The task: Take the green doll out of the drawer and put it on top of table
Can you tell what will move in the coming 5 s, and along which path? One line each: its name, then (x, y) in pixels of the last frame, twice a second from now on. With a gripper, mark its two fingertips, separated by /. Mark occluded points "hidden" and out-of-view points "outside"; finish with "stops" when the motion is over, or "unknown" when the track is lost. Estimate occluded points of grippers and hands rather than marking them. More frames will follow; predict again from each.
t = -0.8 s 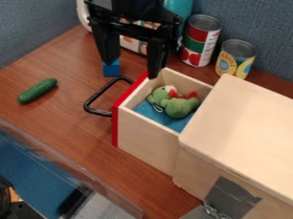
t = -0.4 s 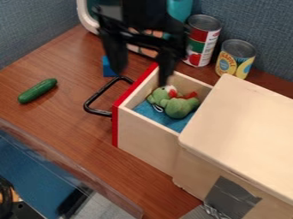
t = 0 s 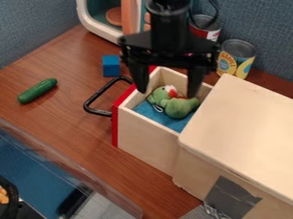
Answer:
green plush doll: (174, 102) (174, 102) (174, 102) (174, 102) (174, 102) (175, 102) (176, 102) (177, 102) (182, 101) (194, 83) (167, 47)
wooden drawer with red front: (157, 116) (157, 116) (157, 116) (157, 116) (157, 116) (157, 115) (158, 114) (158, 112) (158, 112) (160, 111) (160, 111)
black robot gripper: (143, 93)/(190, 98) (148, 96)/(193, 94) (152, 99)/(195, 90) (160, 108)/(201, 94) (163, 109)/(202, 95) (166, 112)/(200, 98) (168, 115)/(199, 101) (173, 116)/(195, 105) (176, 110)/(193, 103) (189, 88)/(206, 81) (159, 53)/(175, 45)

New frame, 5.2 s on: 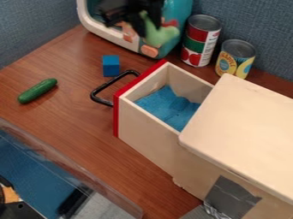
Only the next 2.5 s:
green plush doll: (152, 31) (104, 20) (64, 38) (49, 44) (48, 39) (46, 37)
black robot gripper: (142, 37)/(158, 29) (95, 28)/(109, 20) (55, 45)/(69, 38) (41, 51)/(54, 45) (39, 45)/(52, 38) (39, 42)/(54, 35)

